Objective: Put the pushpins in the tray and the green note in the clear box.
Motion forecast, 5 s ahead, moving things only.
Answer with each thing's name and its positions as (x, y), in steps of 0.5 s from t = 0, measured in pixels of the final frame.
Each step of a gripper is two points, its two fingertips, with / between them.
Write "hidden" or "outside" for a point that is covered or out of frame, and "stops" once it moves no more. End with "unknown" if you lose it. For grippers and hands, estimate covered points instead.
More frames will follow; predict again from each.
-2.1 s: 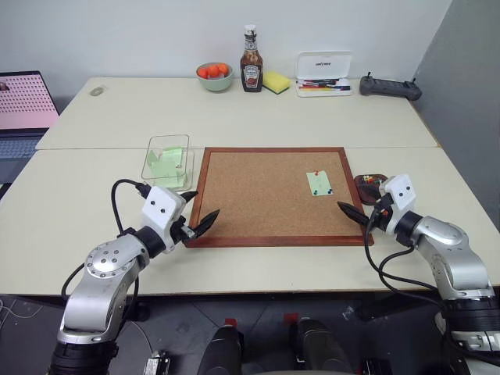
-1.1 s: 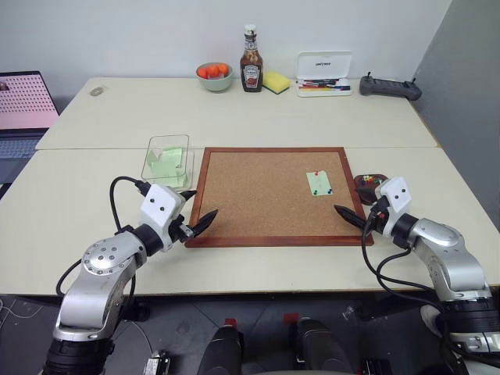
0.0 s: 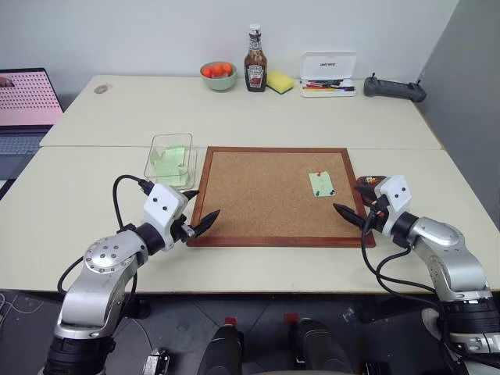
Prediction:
left gripper: (199, 191)/(220, 209) (223, 187)/(236, 203) (276, 193)/(277, 195) (276, 198)/(278, 200) stops
right gripper: (333, 204)/(354, 187) (330, 204)/(352, 187) (323, 202)/(344, 186) (308, 176)/(327, 169) (311, 167)/(324, 163) (320, 158)/(329, 156) (329, 150)/(333, 148) (359, 166)/(362, 165) (374, 189)/(380, 186) (361, 192)/(375, 181) (321, 199)/(335, 186)

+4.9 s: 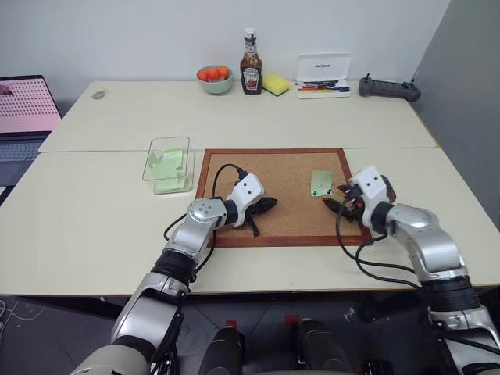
blue pushpin: (329, 191) (329, 191) hidden hidden hidden hidden hidden hidden hidden (377, 193) (377, 193)
right gripper: (323, 199)/(337, 187) (315, 196)/(330, 185) (318, 190)/(329, 183) (321, 184)/(327, 181) (339, 174)/(342, 172) (377, 190)/(380, 187) (373, 193)/(384, 184) (365, 187)/(384, 167) (313, 211)/(330, 191) (305, 200)/(321, 186) (311, 196)/(316, 191)

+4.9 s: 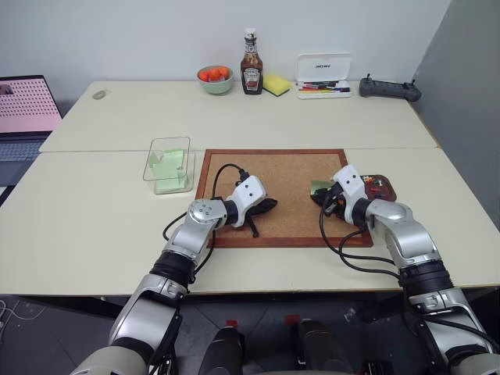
green paper note: (321, 188) (322, 189) (308, 181) (308, 181) (307, 181) (307, 181) (307, 181) (305, 181) (304, 180) (305, 180) (306, 174)
left gripper: (277, 201)/(278, 203) (277, 201)/(278, 203) (277, 201)/(278, 203) (275, 200)/(277, 202) (275, 200)/(277, 202) (274, 200)/(276, 202) (274, 200)/(276, 202) (273, 200)/(275, 202) (265, 191)/(266, 194) (245, 198)/(246, 201) (242, 173)/(252, 184)
right gripper: (310, 196)/(316, 191) (313, 194)/(316, 191) (308, 173)/(310, 171) (353, 181)/(355, 178) (372, 188)/(375, 186) (372, 192)/(385, 181) (364, 193)/(381, 175) (330, 198)/(343, 173) (308, 199)/(317, 170) (305, 191)/(309, 181) (306, 184)/(308, 181)

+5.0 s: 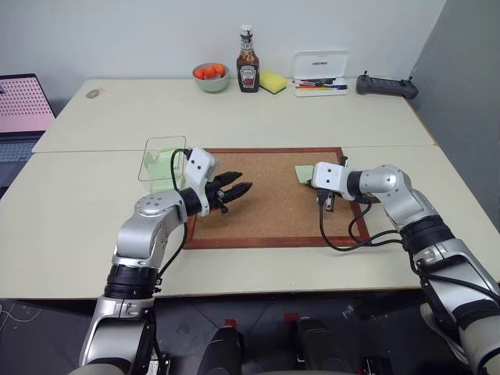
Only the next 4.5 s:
green paper note: (306, 174) (301, 171) (296, 167) (292, 165) (290, 164) (275, 158) (221, 143) (180, 156) (171, 159) (169, 161)
left gripper: (242, 173)/(252, 184) (262, 166)/(269, 173) (282, 158)/(287, 163) (293, 153)/(295, 156) (290, 155)/(292, 157) (275, 149)/(278, 152) (221, 133)/(224, 135) (175, 148)/(179, 147) (153, 145)/(173, 144) (146, 135)/(174, 134)
right gripper: (306, 184)/(308, 181) (301, 182)/(302, 179) (295, 180)/(297, 178) (292, 180)/(293, 175) (290, 183)/(292, 170) (289, 188)/(292, 163) (281, 189)/(289, 153) (264, 190)/(273, 154) (260, 190)/(269, 154) (263, 191)/(273, 155)

